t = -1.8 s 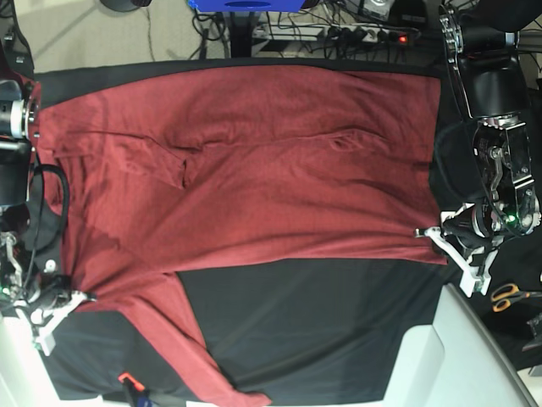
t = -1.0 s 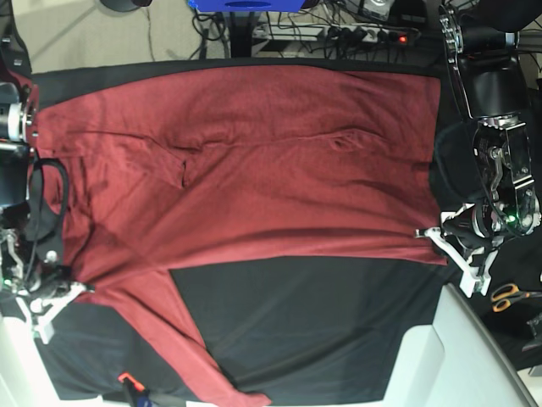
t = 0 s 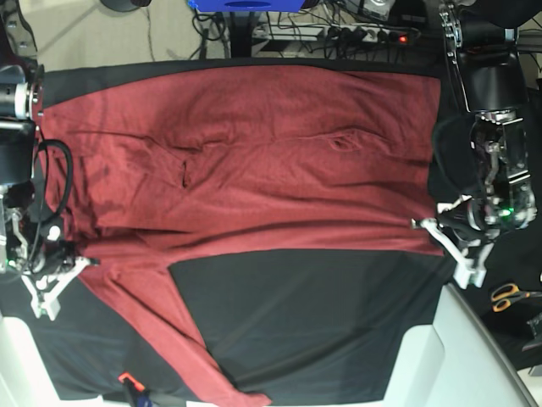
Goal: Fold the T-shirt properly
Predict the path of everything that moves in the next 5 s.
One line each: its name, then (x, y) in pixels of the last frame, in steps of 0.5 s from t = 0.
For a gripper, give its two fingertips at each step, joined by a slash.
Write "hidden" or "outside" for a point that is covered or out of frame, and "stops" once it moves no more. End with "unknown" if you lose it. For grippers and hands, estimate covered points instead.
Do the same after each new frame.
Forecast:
red long-sleeved T-shirt: (231, 179) (229, 171) (227, 165) (225, 163) (222, 159) stops
robot's left gripper: (433, 239)/(432, 239) (424, 202)/(423, 201) (430, 207)/(428, 207) (429, 195)/(427, 195) (426, 178)/(425, 178) (422, 166)/(421, 165) (421, 157)/(420, 156) (421, 157)/(420, 156) (427, 162)/(422, 161) (473, 168)/(427, 157) (475, 172)/(458, 171)
robot's right gripper: (77, 273)/(76, 272) (78, 263)/(77, 262) (68, 233)/(67, 232) (58, 227)/(57, 226) (63, 202)/(63, 202) (62, 188)/(62, 188) (62, 188)/(62, 188) (63, 188)/(62, 188) (68, 184)/(40, 170) (55, 209)/(21, 195) (52, 229)/(44, 226)

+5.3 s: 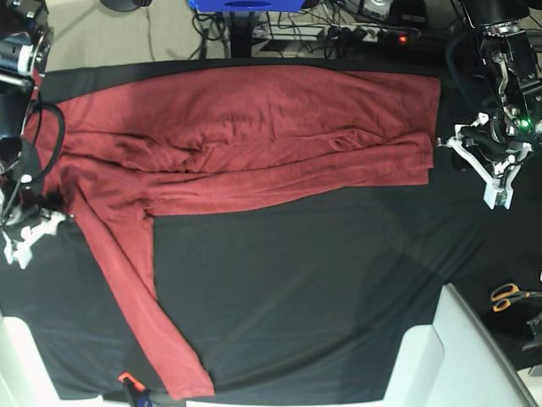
robot's left gripper: (473, 166)/(455, 166) (473, 166)/(455, 165) (469, 153)/(452, 153) stops
robot's right gripper: (63, 221)/(46, 216) (57, 220)/(38, 215) (62, 222)/(43, 217) (58, 215)/(55, 214) (41, 217)/(40, 216) (40, 220)/(39, 220) (40, 220)/(39, 220) (28, 238)/(16, 234) (28, 257)/(5, 250) (111, 279)/(88, 275) (104, 265)/(82, 259)

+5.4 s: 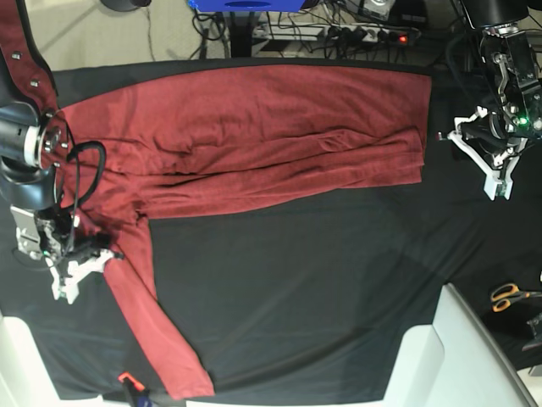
robot's left gripper: (471, 156)/(454, 155) (470, 156)/(453, 156) (470, 159)/(453, 158) (469, 159)/(452, 159) (469, 159)/(452, 159) (469, 159)/(452, 159) (469, 159)/(452, 159) (472, 157)/(455, 156) (495, 125)/(479, 121) (501, 123)/(485, 121) (501, 124)/(485, 122)
robot's right gripper: (109, 261)/(90, 255) (96, 261)/(95, 261) (101, 250)/(100, 250) (113, 224)/(113, 224) (153, 189)/(153, 189) (175, 162)/(174, 162) (180, 143)/(173, 144) (183, 213)/(137, 219) (160, 273)/(123, 266) (152, 269)/(118, 259) (157, 259)/(155, 258)

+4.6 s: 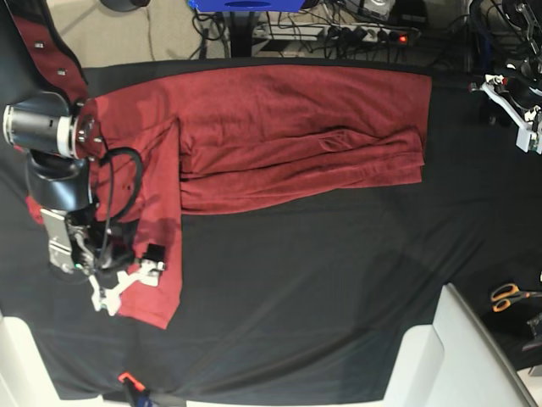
robot's left gripper: (500, 124)/(484, 121) (501, 124)/(485, 122) (494, 125)/(478, 122) (482, 135)/(466, 132) (480, 134)/(465, 131) (480, 134)/(464, 131) (480, 134)/(464, 131) (480, 133)/(464, 130) (480, 133)/(464, 130) (500, 104)/(486, 101) (489, 113)/(454, 113)
robot's right gripper: (160, 270)/(126, 260) (156, 258)/(155, 258) (154, 261)/(153, 261) (174, 215)/(172, 215) (239, 176)/(238, 176) (270, 150)/(269, 151) (296, 144)/(295, 145) (326, 139)/(325, 140) (333, 122)/(306, 148) (291, 174)/(259, 194) (201, 162)/(200, 162)

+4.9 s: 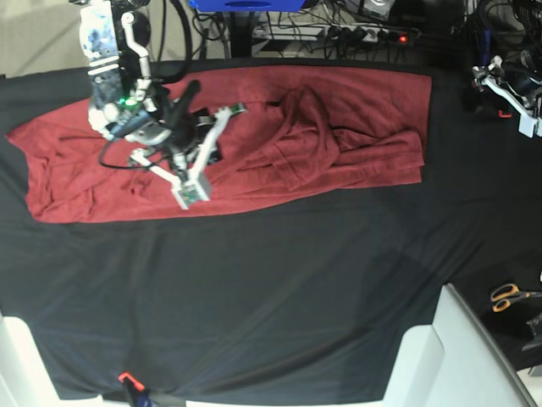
red long-sleeved T-shirt: (218, 142) (218, 142) (218, 142) (218, 142) (251, 148) (267, 149) (252, 149) (237, 149) (230, 149) stops
robot's left gripper: (493, 108)/(467, 109) (430, 155)/(398, 157) (405, 141)/(386, 143) (393, 149)/(391, 149) (451, 164)/(449, 164) (456, 165)/(453, 164) (372, 156)/(369, 154) (314, 170)/(312, 168) (290, 168)/(288, 166) (286, 178)/(283, 175) (273, 175)/(271, 173)
robot's right gripper: (219, 163)/(217, 164) (174, 147)/(173, 147) (174, 142)/(173, 142) (173, 142)/(172, 142) (174, 143)/(172, 143) (175, 141)/(174, 141) stops

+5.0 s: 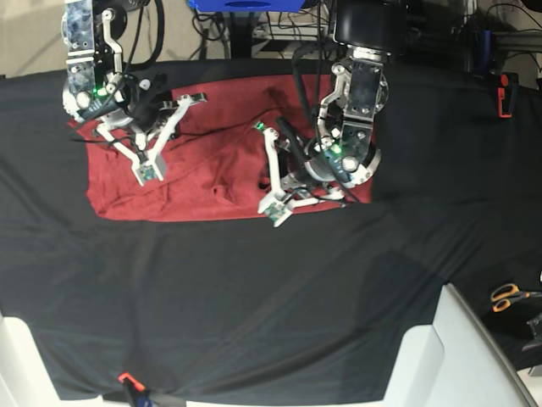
robot's left gripper: (273, 175)/(271, 173) (262, 179)/(260, 177) (253, 176)/(248, 170) (243, 185)/(222, 159) (225, 207)/(215, 192) (316, 193)/(316, 193) (311, 198)/(301, 187) (288, 182)/(280, 169) (294, 182)/(286, 168) (306, 187)/(295, 170) (291, 175)/(280, 158)

